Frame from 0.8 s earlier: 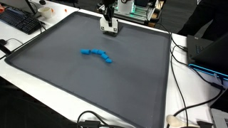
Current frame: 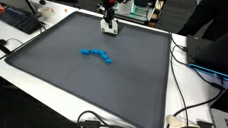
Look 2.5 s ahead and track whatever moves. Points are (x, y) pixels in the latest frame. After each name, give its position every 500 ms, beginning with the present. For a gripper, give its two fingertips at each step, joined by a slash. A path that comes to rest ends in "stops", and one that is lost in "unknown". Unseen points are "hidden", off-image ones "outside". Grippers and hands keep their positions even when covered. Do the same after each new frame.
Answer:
gripper: (111, 28)/(111, 28) (111, 29)/(111, 29) (111, 29)/(111, 29) (111, 27)/(109, 30) (109, 18)/(105, 24) (105, 4)/(104, 10)

